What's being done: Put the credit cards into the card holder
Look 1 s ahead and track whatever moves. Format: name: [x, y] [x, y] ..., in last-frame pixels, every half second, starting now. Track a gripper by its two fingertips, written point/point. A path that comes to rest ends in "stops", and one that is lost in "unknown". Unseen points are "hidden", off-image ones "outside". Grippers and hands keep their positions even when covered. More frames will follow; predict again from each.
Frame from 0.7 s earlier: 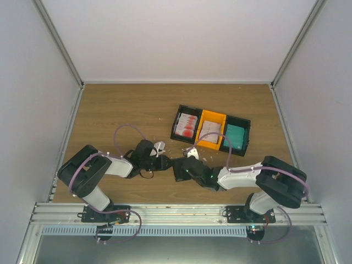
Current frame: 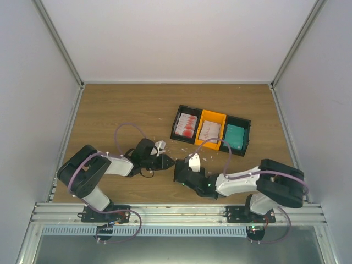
robot's left gripper: [171, 163]/[175, 163] [156, 148]/[171, 148] [129, 124]/[148, 126]
robot's right gripper: [185, 167]/[188, 166] [193, 148]/[206, 147] [217, 127]/[242, 127]

